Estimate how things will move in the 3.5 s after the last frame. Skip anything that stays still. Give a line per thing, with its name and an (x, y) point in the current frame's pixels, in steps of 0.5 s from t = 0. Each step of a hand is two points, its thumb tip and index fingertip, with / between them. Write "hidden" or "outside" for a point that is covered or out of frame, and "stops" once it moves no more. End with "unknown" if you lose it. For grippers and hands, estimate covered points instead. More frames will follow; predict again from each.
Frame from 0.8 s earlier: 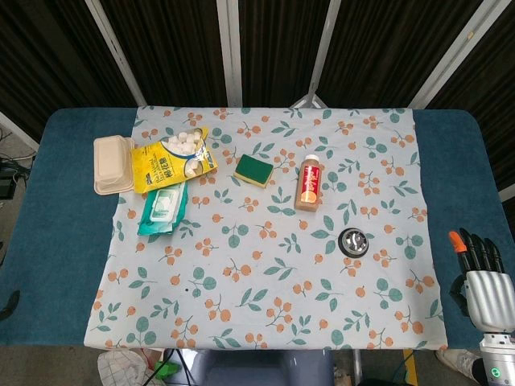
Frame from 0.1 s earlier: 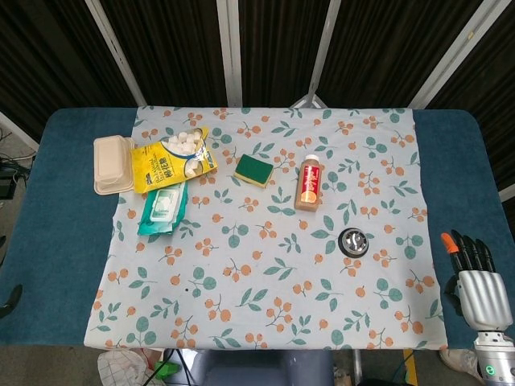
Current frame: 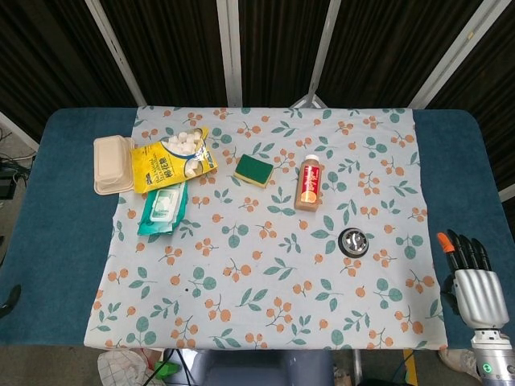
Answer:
right robot hand: (452, 277)/(440, 235) (399, 249)/(386, 212) (353, 227)/(339, 194) (338, 231)/(325, 201) (341, 237)/(329, 209) (340, 236)/(328, 209) (363, 233)/(347, 200) (425, 259)/(409, 220)

